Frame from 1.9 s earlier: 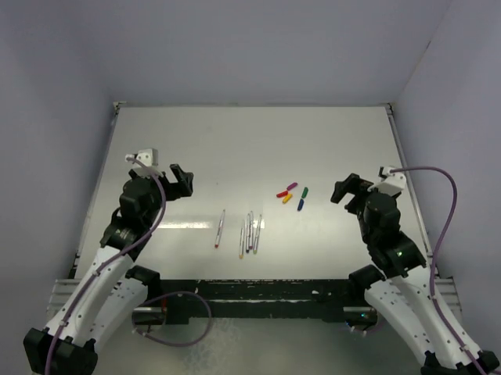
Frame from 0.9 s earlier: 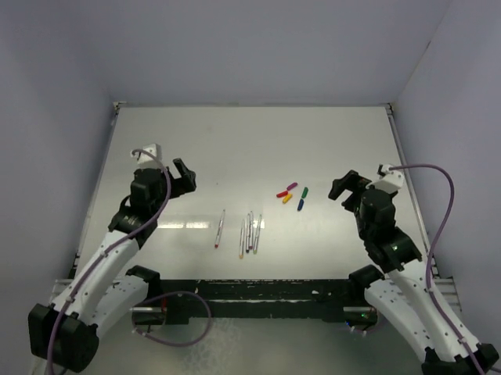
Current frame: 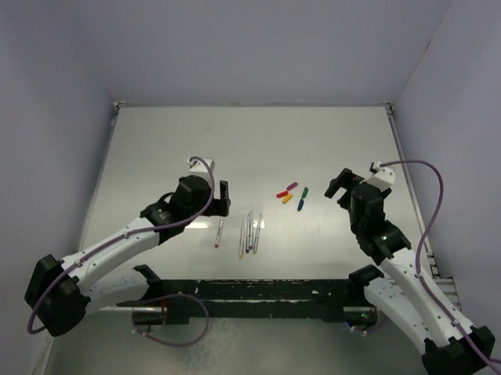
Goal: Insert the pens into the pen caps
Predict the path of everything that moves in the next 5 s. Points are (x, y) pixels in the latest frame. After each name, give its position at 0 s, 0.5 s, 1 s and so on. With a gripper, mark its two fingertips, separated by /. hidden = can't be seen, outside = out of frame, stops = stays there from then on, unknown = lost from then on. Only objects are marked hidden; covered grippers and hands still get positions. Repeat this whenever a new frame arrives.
white pen with red end: (220, 228) (220, 228) (220, 228) (220, 228) (220, 228) (220, 228) (220, 228) (219, 228) (218, 222) (213, 219) (209, 219)
robot's left gripper: (204, 198)/(229, 202) (199, 212)/(225, 215) (200, 221)/(222, 224) (205, 223)/(226, 226) (207, 227)/(224, 229) (213, 226)/(227, 229) (216, 227)/(227, 228) (221, 229)/(221, 229) (220, 228)/(220, 228) (216, 212)/(216, 212) (210, 218)/(210, 218)
robot's right gripper: (333, 180)/(360, 191) (335, 181)/(361, 193) (332, 186)/(359, 197) (327, 191)/(355, 199) (328, 193)/(356, 201) (329, 193)/(356, 201) (329, 193)/(356, 202) (329, 196)/(356, 205) (325, 195)/(352, 202) (302, 190)/(328, 194) (282, 181)/(301, 184)

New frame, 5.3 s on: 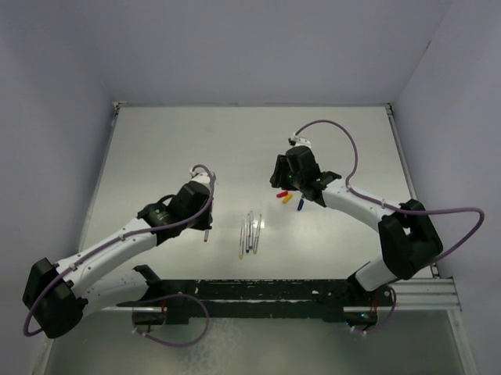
red pen cap: (282, 194) (282, 194) (282, 194) hidden hidden hidden hidden (277, 192) (276, 192) (273, 193) (271, 196)
robot's right gripper: (271, 179)/(283, 181) (264, 186)/(280, 188) (265, 189)/(282, 192) (265, 198)/(282, 201) (266, 195)/(284, 200) (268, 191)/(287, 195) (272, 191)/(284, 193) (271, 190)/(279, 191) (274, 191)/(277, 192) (273, 192)/(275, 192) (271, 199)/(273, 199)

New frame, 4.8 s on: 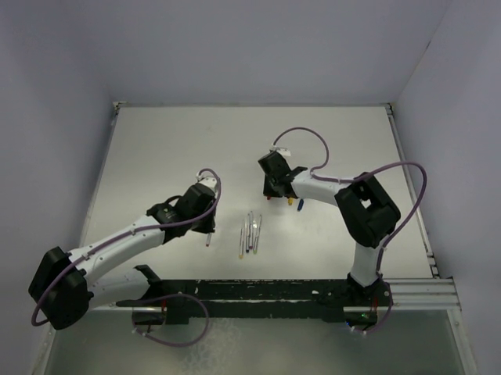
white pen with red end: (211, 226) (224, 221) (243, 215) (266, 217) (268, 212) (269, 211) (269, 211) (269, 211) (268, 210) (267, 209) (264, 208)
red pen cap: (269, 195) (274, 196) (277, 182) (278, 176) (278, 174) (275, 177) (274, 178) (273, 181) (269, 184) (268, 188) (266, 190)
robot's left gripper: (214, 225)/(214, 225) (224, 221)/(224, 221) (245, 216)/(245, 216) (267, 218)/(267, 218) (270, 212)/(270, 212) (271, 212)/(271, 212) (271, 212)/(271, 212) (271, 211)/(271, 211) (270, 211)/(270, 211) (268, 207)/(268, 207) (266, 207)/(266, 207)
robot's right gripper: (268, 192)/(270, 193) (271, 193)/(273, 192) (277, 179)/(279, 178) (278, 172)/(279, 171) (278, 173)/(280, 172) (275, 175)/(276, 174) (275, 175)/(276, 174) (274, 177)/(275, 176) (270, 181)/(271, 180) (268, 186)/(269, 186) (265, 188)/(266, 188)

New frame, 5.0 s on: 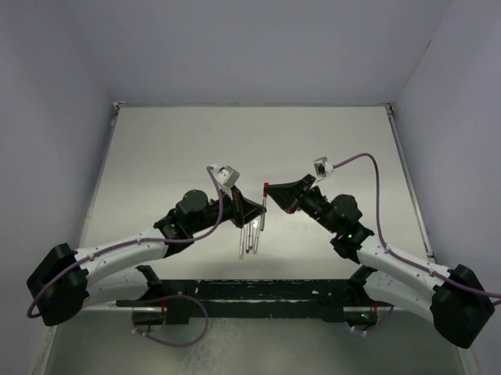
white pen with red end: (264, 208) (261, 207) (258, 206) (252, 205) (245, 165) (231, 167) (221, 176) (218, 178) (223, 181) stops
red pen cap: (265, 190) (264, 189) (260, 188) (255, 187) (240, 147) (228, 150) (221, 158) (218, 160) hidden hidden hidden
robot's left gripper: (265, 207)/(265, 207) (263, 205)/(263, 205) (258, 205)/(258, 205) (253, 202)/(253, 202) (247, 164)/(247, 164) (233, 164)/(233, 164) (225, 179)/(225, 179) (220, 177)/(220, 177) (225, 178)/(225, 178) stops
robot's right gripper: (265, 189)/(266, 188) (263, 189)/(264, 188) (258, 191)/(260, 190) (253, 192)/(254, 191) (257, 221)/(257, 221) (263, 215)/(286, 209) (277, 194)/(304, 192) (281, 193)/(308, 192) (283, 192)/(311, 190) (283, 197)/(311, 195) (286, 198)/(314, 197)

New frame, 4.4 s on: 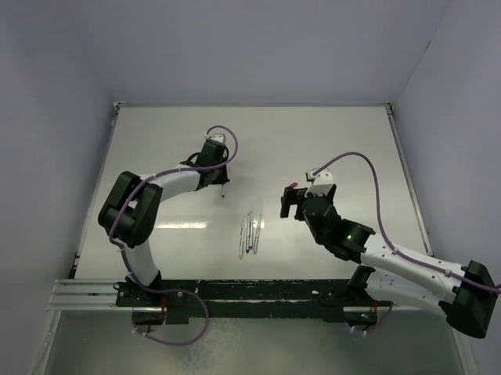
white pen with yellow end: (242, 239) (242, 239) (242, 239) (242, 239) (242, 239) (242, 239) (242, 239) (241, 239) (237, 242) (233, 245) (227, 248)
robot's left gripper: (224, 178)/(225, 178) (222, 179)/(225, 179) (220, 181)/(225, 181) (219, 171)/(224, 171) (229, 209)/(234, 211) (239, 233)/(245, 235) (239, 239)/(246, 242) (237, 237)/(243, 239) (235, 239)/(240, 241) (239, 242)/(239, 242) (228, 247)/(228, 247)
robot's right gripper: (283, 197)/(311, 194) (285, 198)/(314, 196) (285, 199)/(314, 197) (289, 193)/(317, 192) (305, 186)/(332, 191) (311, 186)/(337, 193) (311, 189)/(337, 196) (310, 189)/(336, 197) (311, 190)/(336, 198) (312, 192)/(338, 200) (309, 185)/(324, 188)

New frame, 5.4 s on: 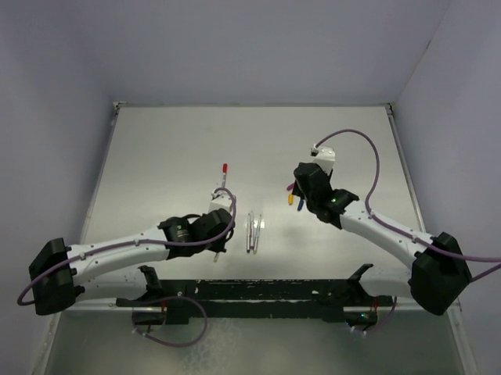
white pen with yellow end: (223, 242) (232, 234) (238, 232) (239, 231) (239, 233) (239, 232) (238, 231) (241, 230) (247, 230) (260, 227) (276, 213)
yellow pen cap: (290, 198) hidden hidden (290, 198) (290, 198) (290, 198) (292, 199) (292, 195) (292, 185) (291, 180) (288, 172)
robot's left gripper: (224, 241)/(224, 241) (233, 232)/(233, 232) (240, 231)/(240, 231) (241, 230)/(241, 230) (240, 231)/(240, 231) (240, 231)/(240, 231) (239, 229)/(239, 229) (238, 228)/(238, 228) (240, 230)/(240, 230) (263, 226)/(263, 226) (278, 212)/(278, 212)
robot's right gripper: (299, 182)/(313, 184) (291, 196)/(301, 196) (285, 194)/(296, 194) (285, 193)/(295, 193) (287, 194)/(295, 194) (286, 195)/(292, 195) (290, 198)/(296, 198) (293, 199)/(293, 199) (293, 199)/(293, 199) (291, 178)/(292, 178) (289, 170)/(289, 170)

